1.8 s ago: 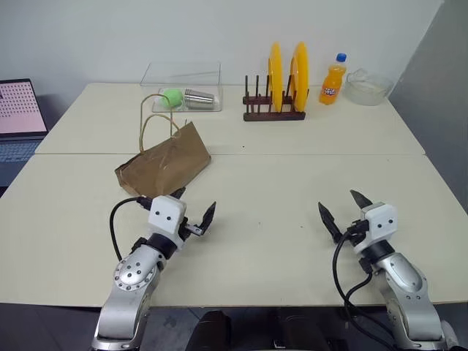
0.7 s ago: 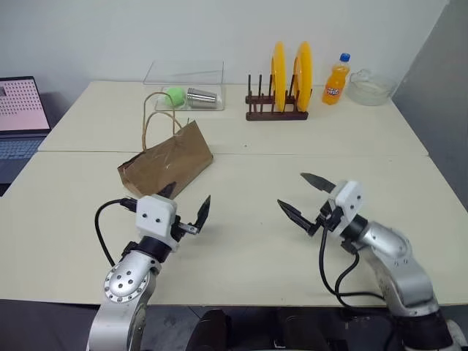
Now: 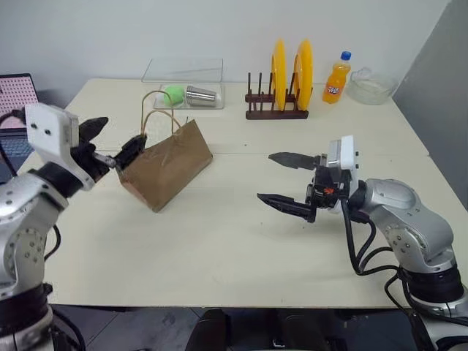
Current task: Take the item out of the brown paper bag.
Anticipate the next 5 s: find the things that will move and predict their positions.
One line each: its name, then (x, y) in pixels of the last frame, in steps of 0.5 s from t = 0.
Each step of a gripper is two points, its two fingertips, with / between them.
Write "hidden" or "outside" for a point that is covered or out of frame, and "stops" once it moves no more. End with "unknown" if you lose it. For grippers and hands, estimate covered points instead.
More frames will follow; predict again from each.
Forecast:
brown paper bag: (165, 163) (165, 163) (161, 162) (169, 153) (202, 140) (237, 139) (252, 145) (249, 149) (246, 154) (251, 154) (256, 155)
left gripper: (109, 118)/(147, 135) (127, 108)/(155, 124) (145, 107)/(155, 114) (169, 85)/(170, 89) (209, 61)/(210, 65) (248, 60)/(249, 64) (267, 70)/(268, 73) (268, 77)/(269, 81) (269, 85)/(270, 89) (273, 85)/(273, 89) (276, 85)/(277, 89)
right gripper: (268, 156)/(257, 195) (271, 158)/(257, 198) (277, 155)/(261, 195) (284, 156)/(268, 196) (300, 165)/(282, 200) (318, 180)/(297, 210) (330, 191)/(304, 218) (332, 186)/(306, 213) stops

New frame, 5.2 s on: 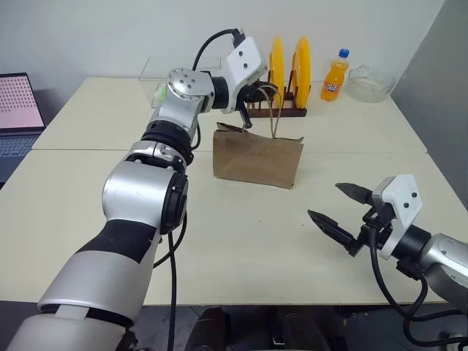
brown paper bag: (257, 155) (256, 156) (255, 156) (255, 156) (255, 156) (254, 158) (253, 161) (251, 164) (244, 192) (248, 201) (248, 201)
left gripper: (277, 86)/(278, 89) (261, 82)/(268, 109) (241, 85)/(250, 120) (216, 109)/(229, 142) (196, 143)/(219, 174) (201, 158)/(228, 189) (208, 158)/(233, 191) (214, 159)/(238, 193) (214, 195)/(228, 235) (209, 192)/(211, 235) (238, 218)/(224, 255)
right gripper: (335, 185)/(307, 210) (334, 175)/(306, 203) (332, 168)/(304, 197) (326, 157)/(300, 185) (315, 132)/(299, 151) (299, 122)/(297, 127) (286, 137)/(285, 141) (273, 151)/(273, 154) (270, 190)/(271, 193) (278, 205)/(278, 208) (279, 225)/(275, 244)

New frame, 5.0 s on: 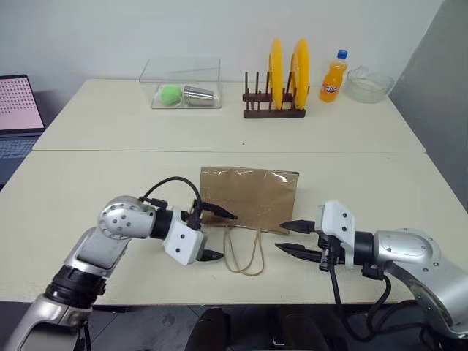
brown paper bag: (248, 201) (249, 197) (251, 192) (252, 186) (253, 185) (255, 182) (257, 176) (259, 170) (258, 177) stops
left gripper: (238, 218)/(224, 255) (246, 214)/(236, 241) (254, 206)/(250, 221) (261, 197)/(264, 201) (262, 189)/(265, 193) (264, 173)/(267, 176) (267, 140)/(269, 144) (269, 107)/(272, 111) (274, 120)/(276, 123) stops
right gripper: (279, 225)/(275, 244) (282, 228)/(276, 253) (285, 226)/(278, 258) (287, 224)/(279, 264) (264, 251)/(257, 238) (252, 254)/(248, 230) (255, 249)/(253, 234) (258, 243)/(257, 239) (269, 209)/(261, 227) (257, 178)/(253, 194) (238, 173)/(238, 192)

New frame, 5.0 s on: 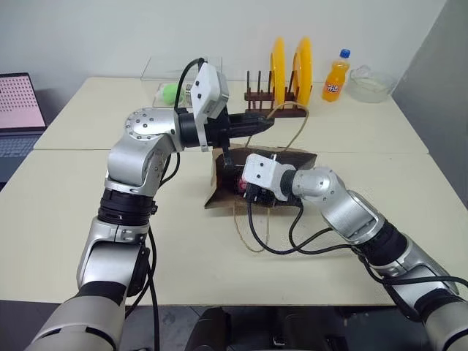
brown paper bag: (258, 178) (258, 180) (254, 179) (247, 174) (241, 170) (239, 169) (237, 169) (237, 170) (238, 170) (235, 164) (230, 160)
cola bottle with red label: (248, 184) (248, 185) (246, 184) (243, 182) (241, 180) (287, 174) (344, 172) (341, 181) stops
left gripper: (273, 119)/(275, 122) (273, 119)/(275, 121) (270, 118)/(271, 121) (263, 118)/(265, 121) (257, 118)/(258, 121) (257, 120)/(259, 123) (260, 122)/(261, 125) (261, 124)/(263, 127) (259, 122)/(260, 125) (244, 104)/(250, 124) (186, 95)/(211, 121)
right gripper: (238, 173)/(238, 192) (241, 175)/(241, 193) (241, 174)/(242, 194) (239, 170)/(241, 194) (238, 167)/(241, 193) (286, 162)/(285, 185) (343, 160)/(336, 180) (342, 170)/(337, 190) (353, 146)/(347, 183) (317, 145)/(287, 174) (312, 137)/(279, 165)

